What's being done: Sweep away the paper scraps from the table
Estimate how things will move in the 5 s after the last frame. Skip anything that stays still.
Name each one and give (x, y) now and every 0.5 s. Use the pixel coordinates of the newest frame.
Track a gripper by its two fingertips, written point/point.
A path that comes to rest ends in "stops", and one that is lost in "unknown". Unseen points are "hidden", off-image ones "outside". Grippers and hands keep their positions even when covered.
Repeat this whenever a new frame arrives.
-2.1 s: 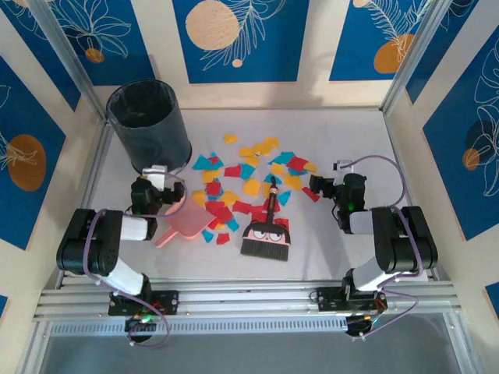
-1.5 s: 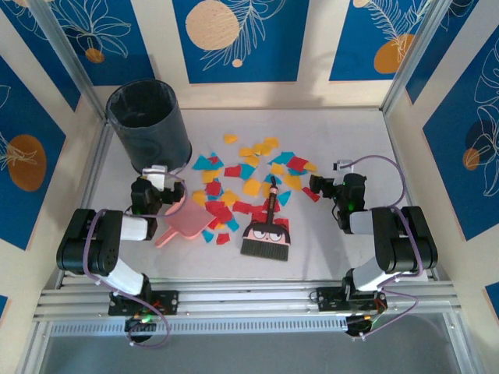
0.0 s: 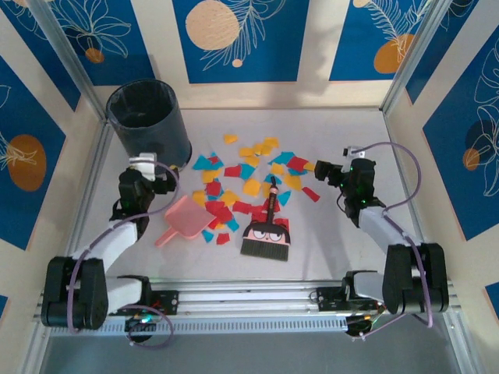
robot's left gripper: (144, 167)/(172, 167) (182, 183)/(205, 186) (237, 202)/(252, 207) (261, 211)/(271, 214) (269, 215)/(277, 218) (270, 216)/(277, 220) (272, 217)/(275, 219) (268, 208)/(271, 211) (268, 207)/(271, 209) stops
robot's right gripper: (322, 163)/(348, 166) (306, 173)/(329, 179) (305, 179)/(327, 185) (306, 180)/(329, 188) (306, 181)/(330, 189) (308, 181)/(331, 189) (308, 180)/(332, 188) (304, 179)/(319, 187) (284, 184)/(294, 190) (271, 187)/(278, 191) (267, 190)/(271, 192)

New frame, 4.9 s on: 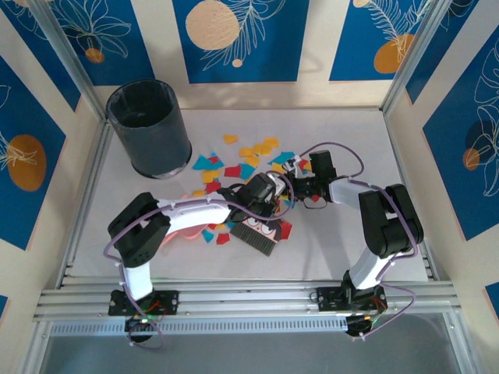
black cartoon hand brush: (262, 222) (264, 221) (282, 200) (293, 198) (294, 199) (295, 199) (301, 199) (314, 198) stops
pink dustpan: (186, 220) (186, 220) (186, 220) (186, 220) (185, 218) (185, 216) (198, 209) (232, 195) (250, 196) stops
robot's left gripper: (271, 205)/(274, 207) (268, 201)/(276, 208) (234, 206)/(247, 216) (205, 219)/(216, 226) (200, 226)/(208, 230) (204, 226)/(204, 226) (208, 209)/(208, 209) (247, 201)/(248, 201) (265, 208)/(267, 211) (263, 201)/(269, 212) (230, 194)/(240, 210)
robot's right gripper: (267, 189)/(272, 192) (270, 188)/(273, 189) (296, 170)/(299, 172) (311, 168)/(315, 170) (312, 169)/(315, 172) (312, 170)/(315, 173) (319, 170)/(322, 173) (337, 171)/(341, 175) (343, 173)/(346, 177) (341, 174)/(345, 177) (337, 174)/(341, 178)

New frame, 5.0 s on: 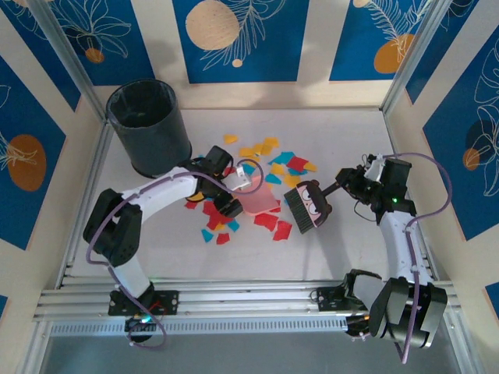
black cartoon hand brush: (314, 201) (314, 201) (314, 201) (315, 201) (313, 203) (296, 208) (285, 210) (289, 206) (308, 199) (318, 196) (333, 200)
pink dustpan: (252, 196) (252, 196) (252, 196) (252, 196) (251, 194) (241, 186) (232, 184) (232, 192) (242, 205) (257, 218) (259, 220)
red paper scrap: (282, 231) (282, 231) (282, 231) (282, 231) (282, 231) (282, 231) (283, 230) (286, 227) (303, 220) stops
red paper scrap: (265, 221) (265, 221) (265, 221) (266, 221) (267, 221) (266, 221) (267, 220) (271, 215) (292, 206) stops
robot's left gripper: (229, 194)/(238, 210) (224, 198)/(233, 212) (226, 205)/(233, 216) (230, 209)/(233, 214) (227, 205)/(230, 210) (215, 194)/(219, 199) (202, 197)/(205, 202) (202, 204)/(206, 209) (215, 215)/(218, 220) (230, 226)/(233, 231) (233, 228)/(235, 233)
robot's right gripper: (337, 174)/(341, 178) (337, 175)/(341, 178) (337, 175)/(341, 178) (337, 175)/(341, 178) (336, 175)/(340, 178) (314, 176)/(318, 178) (297, 180)/(301, 181) (304, 175)/(308, 177) (322, 170)/(328, 172) (330, 166)/(337, 168) (339, 176)/(346, 177)

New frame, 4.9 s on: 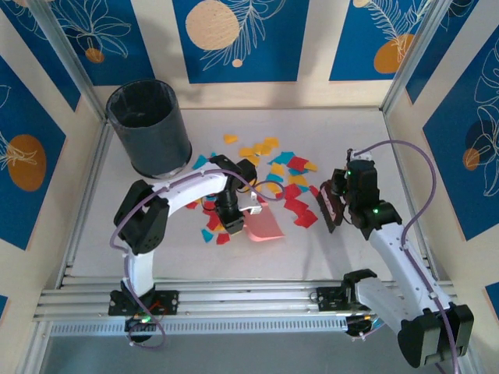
black cartoon hand brush: (334, 199) (326, 201) (316, 202) (307, 202) (319, 194) (334, 180) (327, 182) (317, 183) (309, 188) (304, 194) (312, 189)
pink dustpan: (258, 221) (265, 219) (272, 217) (273, 215) (264, 211) (259, 207) (263, 206) (266, 204) stops
red paper scrap: (306, 219) (304, 220) (298, 222) (291, 223) (281, 218) (276, 216) (279, 213) stops
red paper scrap: (296, 206) (294, 207) (289, 207) (281, 210) (269, 208) (264, 206) (267, 203) (270, 202) (270, 202) stops
robot's left gripper: (231, 228)/(234, 233) (238, 227)/(241, 232) (243, 225)/(246, 229) (245, 223)/(248, 228) (235, 220)/(238, 225) (232, 218)/(235, 223) (235, 216)/(238, 221) (238, 215)/(241, 219) stops
robot's right gripper: (340, 172)/(347, 173) (335, 175)/(342, 176) (324, 175)/(331, 176) (314, 175)/(320, 176) (326, 168)/(333, 169) (340, 155)/(348, 156) (331, 157)/(338, 157) (319, 158)/(326, 158) (309, 164)/(316, 163) (304, 169)/(311, 168) (314, 164)/(321, 164)

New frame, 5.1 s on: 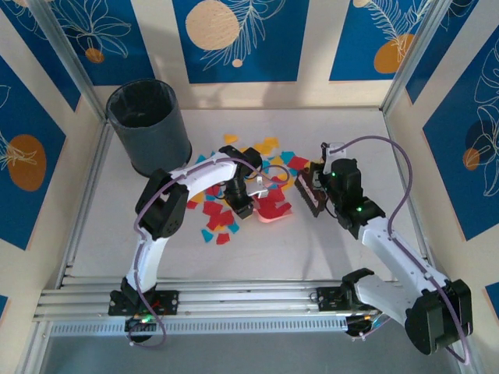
black cartoon hand brush: (313, 187) (305, 184) (299, 189) (305, 186) (317, 186) (316, 189) (312, 190) stops
pink dustpan: (268, 203) (268, 203) (268, 202) (268, 200) (268, 186) (264, 164) (247, 135) (224, 113) (184, 89) (168, 72) (165, 69)
red paper scrap: (279, 211) (279, 211) (278, 210) (277, 209) (274, 193) (267, 170) (253, 142) (232, 120) (191, 93) (168, 79) hidden
red paper scrap: (267, 205) (267, 205) (267, 205) (267, 204) (267, 191) (262, 168) (247, 141) (223, 121) (183, 96) (166, 82) hidden
robot's left gripper: (241, 214)/(244, 218) (241, 214)/(244, 218) (242, 214)/(245, 218) (242, 213)/(245, 217) (240, 201)/(244, 205) (238, 183)/(243, 187) (229, 160)/(234, 163) (209, 147)/(215, 149) (186, 125)/(190, 124) (179, 103)/(180, 99) (178, 98)/(177, 93)
robot's right gripper: (315, 162)/(322, 161) (306, 159)/(312, 158) (300, 164)/(306, 163) (308, 161)/(315, 160) (323, 161)/(330, 161) (321, 164)/(328, 164) (318, 165)/(325, 164) stops

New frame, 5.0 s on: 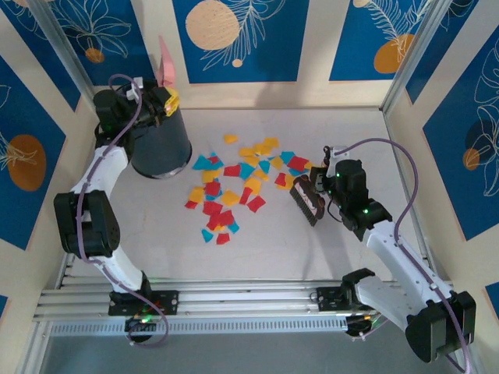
black cartoon hand brush: (311, 193) (311, 194) (311, 194) (310, 194) (299, 196) (262, 201) (227, 207) (226, 211) (259, 204) (295, 196) (299, 195)
pink dustpan: (165, 69) (163, 78) (154, 73) (156, 69) (164, 74) (170, 95) (168, 118) (174, 125) (201, 138) (232, 164) (245, 189)
red paper scrap: (223, 238) (223, 238) (223, 238) (223, 238) (223, 238) (223, 238) (223, 238) (225, 240) (254, 230) (286, 221) (291, 221)
robot's left gripper: (178, 98)/(177, 93) (177, 103)/(174, 97) (172, 97)/(168, 92) (175, 94)/(171, 90) (183, 98)/(180, 93) (181, 123)/(185, 121) (162, 154)/(168, 154) (165, 158)/(171, 159) (185, 168)/(191, 170) (206, 188)/(211, 191) (216, 206)/(220, 211)
robot's right gripper: (315, 167)/(322, 167) (315, 168)/(322, 168) (315, 168)/(322, 168) (315, 168)/(322, 168) (309, 168)/(315, 168) (271, 170)/(276, 170) (232, 175)/(237, 176) (232, 180)/(236, 181) (274, 174)/(279, 176) (312, 168)/(317, 171) (314, 166)/(320, 168)

